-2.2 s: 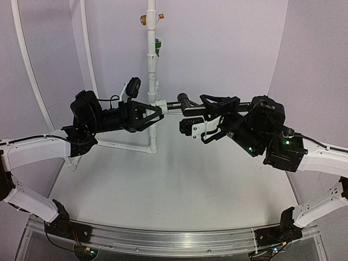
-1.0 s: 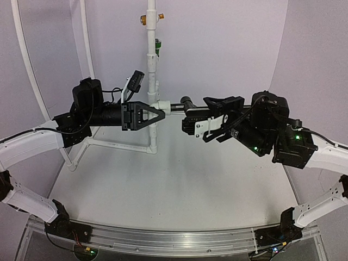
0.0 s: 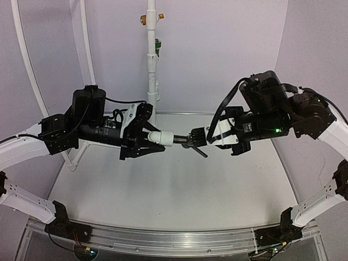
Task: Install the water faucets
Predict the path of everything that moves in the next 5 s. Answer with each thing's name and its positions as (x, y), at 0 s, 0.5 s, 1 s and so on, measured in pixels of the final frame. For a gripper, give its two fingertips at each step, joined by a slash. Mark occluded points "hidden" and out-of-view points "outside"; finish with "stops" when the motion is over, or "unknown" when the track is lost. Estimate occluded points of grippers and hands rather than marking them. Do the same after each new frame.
dark metal faucet: (203, 140) (206, 160) (198, 160) (195, 140) (201, 126) (202, 122) (200, 123) (196, 134) (194, 139) (194, 139) (199, 118)
white plastic elbow fitting: (161, 138) (165, 162) (158, 156) (153, 133) (162, 121) (161, 120) (158, 122) (154, 130) (153, 139) (153, 147) (160, 126)
robot's left gripper: (167, 138)/(167, 149) (172, 157)/(170, 169) (172, 145)/(170, 165) (144, 115)/(158, 149) (136, 106)/(154, 116) (157, 123)/(163, 116) (161, 120)/(163, 117) (157, 121)/(158, 125) (154, 138)/(154, 150) (158, 144)/(157, 162) (138, 123)/(149, 154)
robot's right gripper: (202, 151)/(199, 143) (208, 174)/(205, 166) (201, 171)/(198, 163) (194, 150)/(192, 142) (197, 133)/(196, 126) (196, 125)/(194, 118) (194, 129)/(192, 122) (190, 136)/(188, 128) (190, 152)/(187, 144) (191, 147)/(189, 140) (195, 125)/(194, 117)

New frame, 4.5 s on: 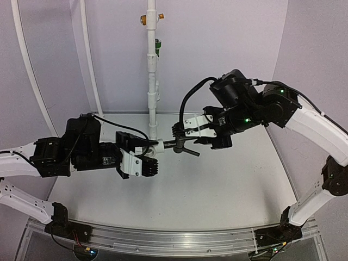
dark metal faucet: (194, 139) (199, 118) (196, 112) (193, 115) (191, 139) (194, 141) (200, 124) (201, 116) (197, 116) (197, 118) (202, 111)
white plastic elbow fitting: (153, 147) (160, 126) (155, 120) (151, 123) (150, 145) (152, 145) (160, 125) (161, 121) (157, 125) (158, 126) (159, 120)
robot's left gripper: (158, 144)/(157, 160) (140, 125)/(150, 156) (144, 121)/(152, 129) (154, 125)/(156, 130) (151, 137)/(151, 149) (149, 143)/(147, 160) (131, 111)/(145, 143) (149, 122)/(157, 127) (157, 122)/(162, 116) (148, 125)/(151, 119) (150, 135)/(149, 127)
robot's right gripper: (191, 149)/(189, 141) (195, 126)/(194, 119) (191, 115)/(190, 107) (187, 123)/(186, 115) (188, 147)/(185, 138) (190, 162)/(188, 155) (200, 118)/(200, 110) (195, 124)/(193, 117) (191, 113)/(191, 110) (190, 113)/(190, 110) (193, 106)/(193, 103)

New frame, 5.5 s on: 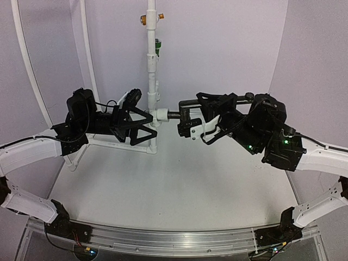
dark metal faucet: (200, 108) (197, 114) (194, 124) (194, 130) (195, 130) (195, 130) (193, 122) (192, 117) (191, 121) (191, 127) (192, 123)
white plastic elbow fitting: (158, 117) (156, 121) (152, 130) (153, 138) (154, 138) (154, 138) (155, 131) (153, 124) (151, 126) (151, 135) (152, 134)
robot's left gripper: (157, 133)/(153, 119) (160, 128)/(156, 113) (160, 125)/(158, 114) (150, 119)/(145, 116) (147, 123)/(144, 122) (149, 123)/(147, 122) (151, 133)/(149, 134) (152, 136)/(151, 137) (152, 127)/(152, 127) (149, 123)/(147, 123) (149, 129)/(144, 130)
robot's right gripper: (189, 103)/(189, 101) (186, 110)/(186, 107) (183, 124)/(183, 122) (185, 130)/(184, 127) (185, 128)/(185, 125) (185, 127)/(184, 125) (184, 123)/(183, 120) (184, 115)/(184, 112) (182, 118)/(182, 115) (182, 125)/(182, 122) (183, 121)/(183, 118)

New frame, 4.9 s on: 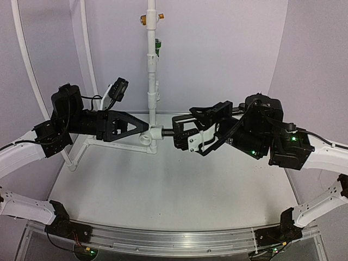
dark metal faucet: (192, 123) (192, 122) (191, 120) (187, 113) (176, 105) (167, 102) (163, 98) (161, 101) stops
white plastic elbow fitting: (151, 135) (154, 131) (154, 127) (148, 116) (137, 98) (130, 88) (127, 82) (126, 83) stops
robot's left gripper: (149, 126)/(144, 128) (150, 135)/(147, 137) (152, 140)/(149, 142) (150, 136)/(149, 140) (153, 129)/(153, 142) (152, 112)/(152, 125) (152, 107)/(149, 119) (156, 106)/(150, 118) (154, 103)/(149, 108) (150, 100)/(149, 104) (144, 98)/(147, 104)
robot's right gripper: (183, 122)/(183, 119) (183, 122)/(183, 119) (182, 117)/(182, 114) (181, 110)/(181, 106) (172, 98)/(172, 94) (164, 96)/(165, 93) (162, 92)/(163, 88) (162, 87)/(164, 84) (160, 96)/(161, 92) (159, 95)/(160, 91) (156, 99)/(158, 95)

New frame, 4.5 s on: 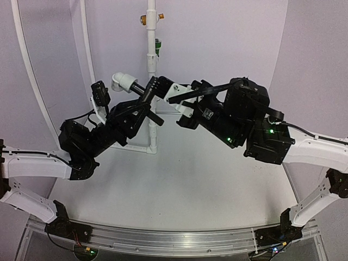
dark metal faucet: (158, 101) (160, 102) (163, 103) (175, 106) (183, 115) (191, 124) (193, 129) (193, 134) (194, 138) stops
white plastic elbow fitting: (124, 82) (124, 85) (124, 87) (136, 94) (146, 108) (155, 122) (156, 129) (155, 134) (155, 140) stops
robot's left gripper: (149, 99)/(149, 104) (144, 98)/(148, 104) (144, 97)/(150, 105) (129, 109)/(140, 132) (142, 141)/(147, 146) (153, 142)/(156, 130) (158, 141)/(159, 125) (158, 134)/(158, 117) (156, 127)/(156, 115) (155, 123)/(152, 115) (142, 113)/(142, 105)
robot's right gripper: (158, 95)/(160, 91) (156, 99)/(158, 96) (156, 101)/(158, 97) (185, 99)/(186, 96) (189, 120)/(189, 116) (188, 126)/(188, 123) (192, 126)/(192, 123) (190, 127)/(191, 124) (187, 136)/(187, 133) stops

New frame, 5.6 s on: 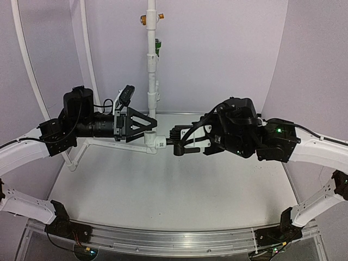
dark metal faucet: (192, 139) (193, 138) (190, 129) (188, 125) (186, 124) (185, 132) (186, 133) (186, 122) (184, 120) (183, 128) (181, 128)
white plastic elbow fitting: (154, 140) (156, 141) (154, 133) (152, 126) (149, 124) (148, 133) (148, 136) (148, 123) (146, 120) (145, 129) (145, 130)
robot's left gripper: (152, 130)/(157, 123) (155, 130)/(155, 126) (156, 136)/(157, 134) (154, 135)/(155, 133) (150, 135)/(154, 132) (149, 130)/(153, 126) (148, 127)/(144, 127) (147, 134)/(143, 135) (145, 132)/(148, 132) (145, 124)/(148, 123) (143, 122)/(139, 124)
robot's right gripper: (186, 136)/(186, 132) (186, 134)/(186, 131) (185, 127)/(185, 123) (183, 124)/(183, 120) (181, 121)/(181, 117) (179, 129)/(179, 126) (179, 132)/(179, 128) (180, 120)/(180, 116) (178, 117)/(178, 113) (177, 125)/(177, 121) (176, 124)/(176, 120)

